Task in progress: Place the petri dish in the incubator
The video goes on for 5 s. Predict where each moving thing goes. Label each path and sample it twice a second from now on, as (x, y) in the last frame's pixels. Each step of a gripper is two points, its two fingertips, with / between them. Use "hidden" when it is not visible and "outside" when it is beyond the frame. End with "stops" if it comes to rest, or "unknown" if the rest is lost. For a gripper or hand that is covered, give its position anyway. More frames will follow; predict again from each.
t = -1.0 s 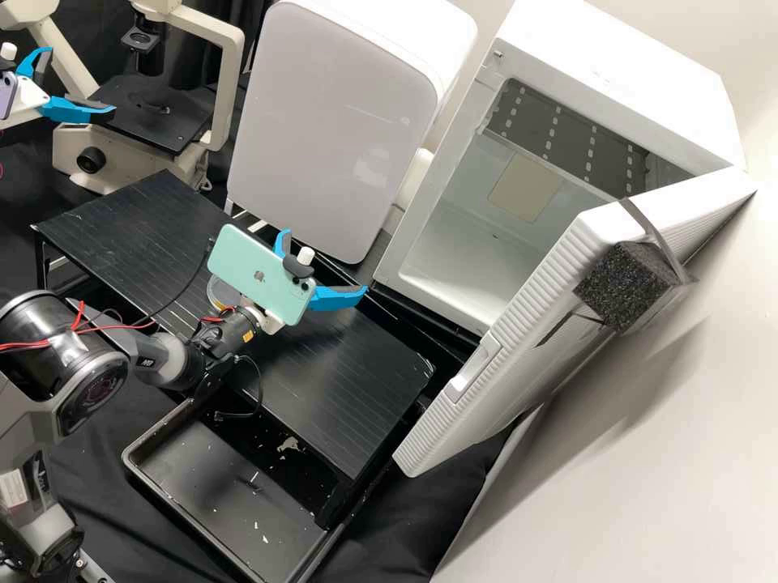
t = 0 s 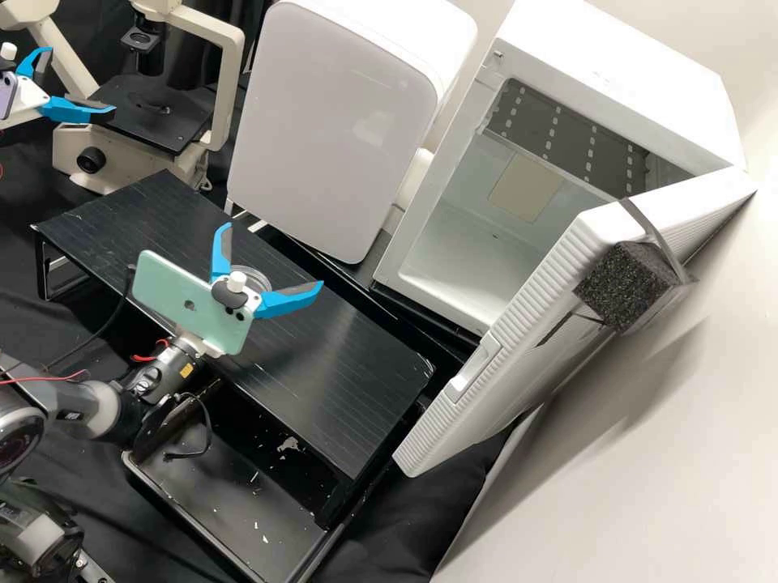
clear petri dish: (239, 293) (239, 293) (239, 293) (240, 292) (240, 291) (284, 299) (363, 311) (454, 308) (479, 286) stops
right blue gripper: (230, 223)/(322, 282) (199, 251)/(292, 303) (198, 257)/(286, 305) (203, 258)/(286, 303) (211, 259)/(283, 298) (261, 266)/(325, 310) (346, 273)/(402, 332) (441, 269)/(487, 337) (466, 251)/(510, 314) stops

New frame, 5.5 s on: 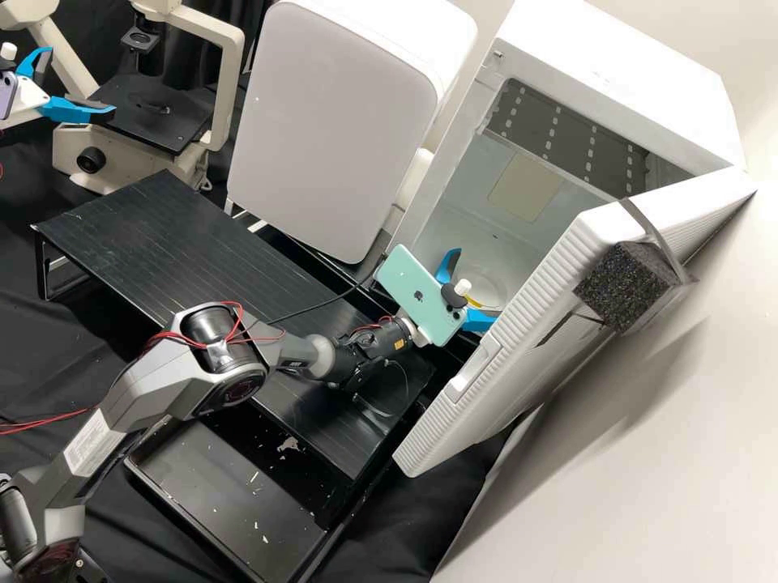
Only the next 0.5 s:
right blue gripper: (459, 248)/(509, 317) (438, 232)/(513, 304)

